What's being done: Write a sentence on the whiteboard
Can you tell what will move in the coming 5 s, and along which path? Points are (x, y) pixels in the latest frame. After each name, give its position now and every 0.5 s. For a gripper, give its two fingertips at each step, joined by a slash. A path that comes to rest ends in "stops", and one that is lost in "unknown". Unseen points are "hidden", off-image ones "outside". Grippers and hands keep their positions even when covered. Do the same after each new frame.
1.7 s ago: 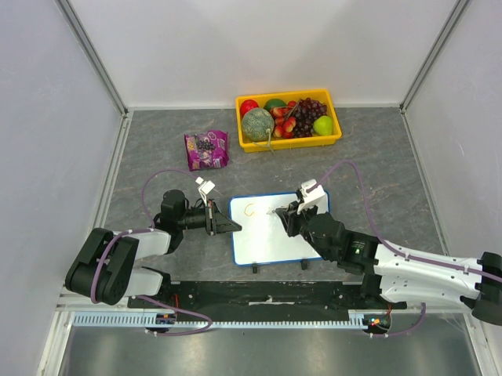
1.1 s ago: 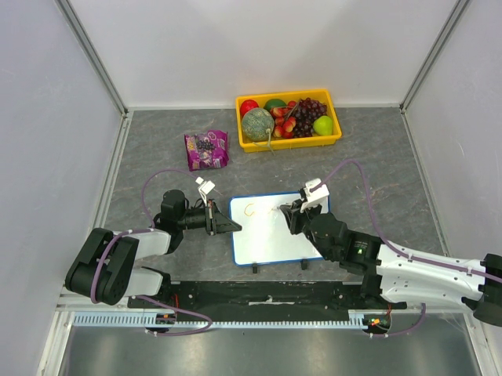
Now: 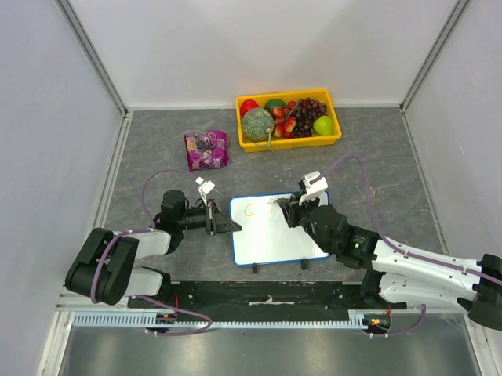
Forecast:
blue-framed whiteboard: (280, 228) (280, 228) (280, 228) (280, 228) (278, 225) (275, 219) (272, 215) stops
orange marker: (284, 200) (285, 204) (286, 207) (287, 204) (290, 197) (295, 189) (298, 184) (294, 186) (291, 186) (295, 186) (295, 188)
robot's left gripper: (240, 227)/(240, 227) (240, 228)/(240, 228) (240, 228)/(240, 228) (240, 227)/(240, 227) (237, 224)/(237, 224) (232, 220)/(232, 220) stops
robot's right gripper: (280, 198)/(283, 197) (281, 204)/(284, 202) (281, 206)/(284, 205) (284, 206)/(287, 204) (281, 194)/(283, 192) (295, 183)/(297, 181) (289, 187)/(291, 186) (289, 185)/(291, 184) (286, 185)/(289, 184) (291, 185)/(294, 184) (291, 183)/(294, 182)

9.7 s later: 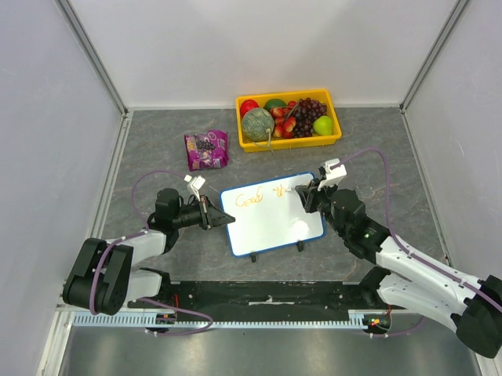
orange marker: (301, 187) (303, 190) (304, 184) (304, 187) (305, 189) (302, 180) (308, 179) (308, 181) (307, 186) stops
robot's right gripper: (298, 186)/(301, 185) (299, 189)/(302, 188) (301, 183)/(303, 182) (302, 186)/(305, 185) (302, 188)/(305, 188) (298, 178)/(301, 178) (300, 180)/(303, 179) (306, 179)/(309, 179) (303, 183)/(306, 182) (305, 189)/(308, 188) (303, 183)/(306, 183)

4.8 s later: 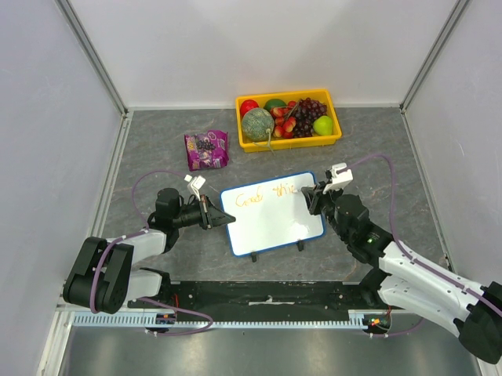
robot's right gripper: (304, 187)/(307, 187) (304, 181)/(307, 180) (307, 184)/(310, 183) (309, 189)/(311, 188) (312, 181)/(315, 181) (312, 179)/(315, 179) (311, 185)/(313, 185) (312, 183)/(315, 182) (312, 179)/(315, 179) (316, 188)/(318, 188) (312, 194)/(315, 193)

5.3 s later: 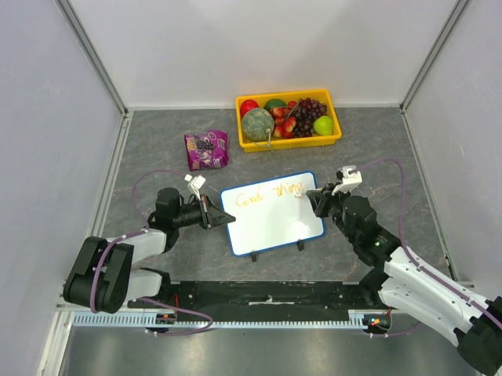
orange marker: (313, 191) (321, 180) (322, 181) (320, 179) (321, 182) (322, 185) stops
robot's right gripper: (309, 191)/(312, 191) (317, 178)/(320, 178) (320, 179)/(323, 178) (317, 177)/(320, 177) (317, 181)/(320, 181) (319, 184)/(322, 184) (318, 187)/(321, 186) (323, 182)/(325, 182) (321, 179)/(324, 178) (322, 181)/(325, 180) (319, 184)/(321, 184)

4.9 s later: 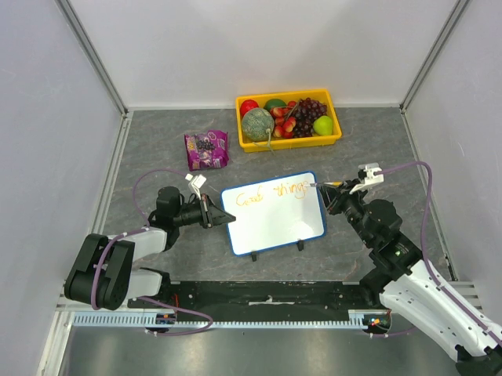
orange marker: (325, 184) (323, 187) (319, 189) (299, 197) (279, 206) (268, 211) (265, 214) (265, 215) (264, 217) (262, 220) (263, 222)
robot's right gripper: (319, 184)/(322, 183) (318, 187)/(320, 187) (314, 189)/(317, 189) (294, 193)/(296, 192) (269, 206)/(271, 204) (263, 211)/(265, 209) (259, 214)/(261, 213) (260, 215)/(262, 214) (258, 217)/(261, 216) (256, 220)/(258, 218) (257, 223)/(259, 221)

